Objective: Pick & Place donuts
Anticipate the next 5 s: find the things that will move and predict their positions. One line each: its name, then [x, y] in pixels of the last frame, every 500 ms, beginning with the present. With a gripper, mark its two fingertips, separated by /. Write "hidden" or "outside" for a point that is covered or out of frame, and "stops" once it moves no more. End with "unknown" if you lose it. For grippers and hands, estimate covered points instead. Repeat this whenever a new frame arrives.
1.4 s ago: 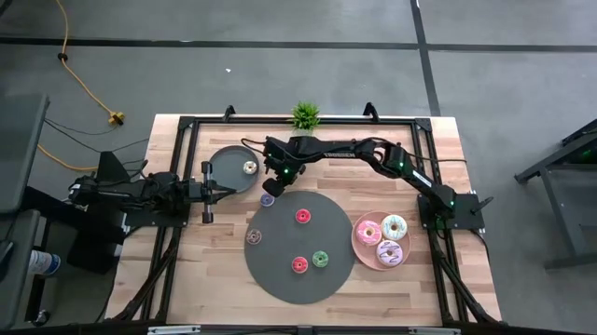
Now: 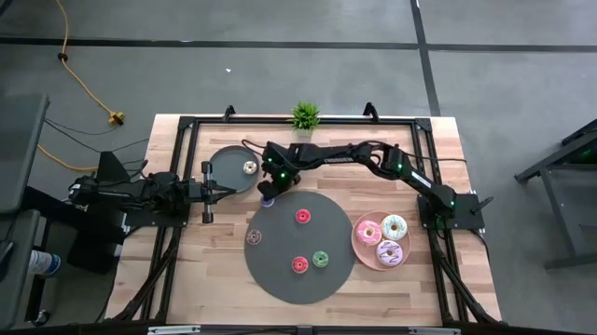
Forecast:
small purple donut: [267, 199] [266, 201] [264, 204] [257, 200] [251, 182] [249, 167] hidden hidden hidden hidden hidden
robot's right gripper: [264, 203]/[271, 200] [264, 206]/[270, 203] [265, 205]/[267, 203] [259, 201]/[261, 200] [250, 181]/[252, 180] [252, 160]/[255, 159] [248, 156]/[251, 156] [250, 150]/[253, 150] [247, 158]/[250, 158] stops

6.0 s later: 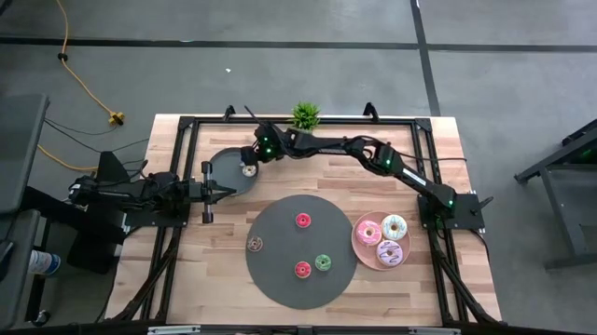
robot's right gripper: [241, 159]/[249, 158] [246, 164]/[253, 160] [258, 170]/[264, 163] [278, 179]/[280, 171] [294, 178]/[294, 178] [317, 182]/[317, 182] [345, 184]/[345, 184] [368, 189]/[368, 189] [371, 189]/[371, 189] [371, 190]/[371, 190] [376, 190]/[376, 190]

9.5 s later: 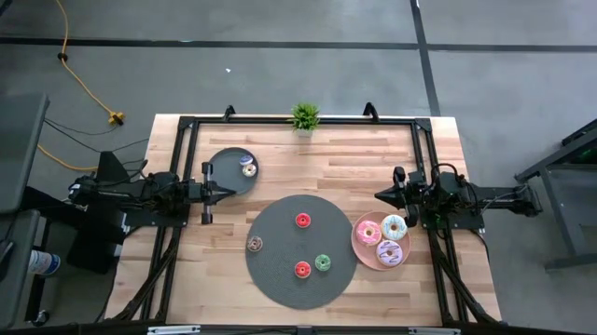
robot's left gripper: [236, 192]/[236, 192] [233, 207]/[233, 207] [231, 212]/[231, 212] [230, 214]/[230, 214] [229, 212]/[229, 212] [234, 210]/[234, 210] [243, 230]/[245, 233] [247, 231]/[249, 234] [238, 234]/[241, 237] [245, 235]/[249, 237] [250, 233]/[255, 235]

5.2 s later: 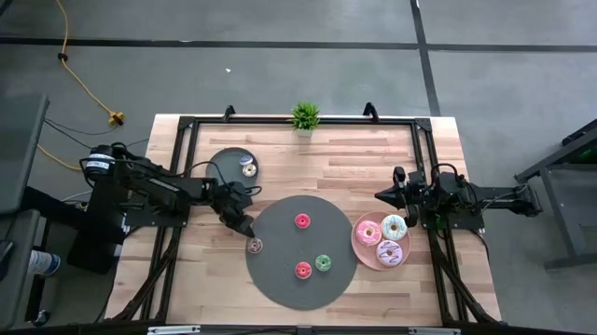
small chocolate donut: [255, 246] [255, 246] [255, 246] [255, 246] [255, 246] [256, 248] [256, 249] [256, 249] [257, 235] [259, 221] [255, 202]
robot's left gripper: [250, 235]/[254, 237] [253, 236]/[256, 238] [250, 238]/[254, 242] [250, 239]/[254, 243] [251, 239]/[255, 244] [253, 242]/[257, 247] [252, 244]/[255, 248] [253, 246]/[254, 247] [254, 247]/[255, 248] [258, 226]/[259, 227] [250, 198]/[251, 198]

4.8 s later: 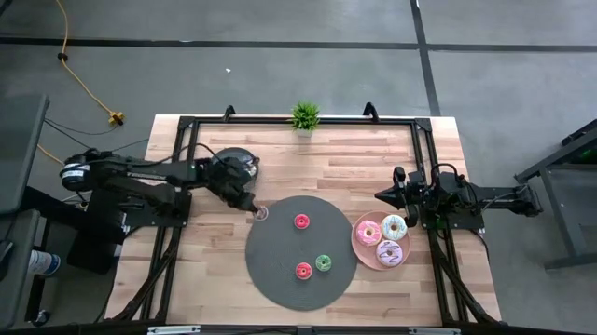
small chocolate donut: [260, 213] [247, 186] [239, 178] [238, 180] stops
robot's left gripper: [256, 210]/[257, 210] [241, 182]/[243, 182] [231, 175]/[233, 176] [233, 178]/[235, 179] [237, 179]/[239, 180] [234, 179]/[240, 182] [229, 172]/[238, 176] [233, 167]/[240, 170] [244, 195]/[247, 196] [255, 224]/[260, 226] [265, 246]/[270, 252]

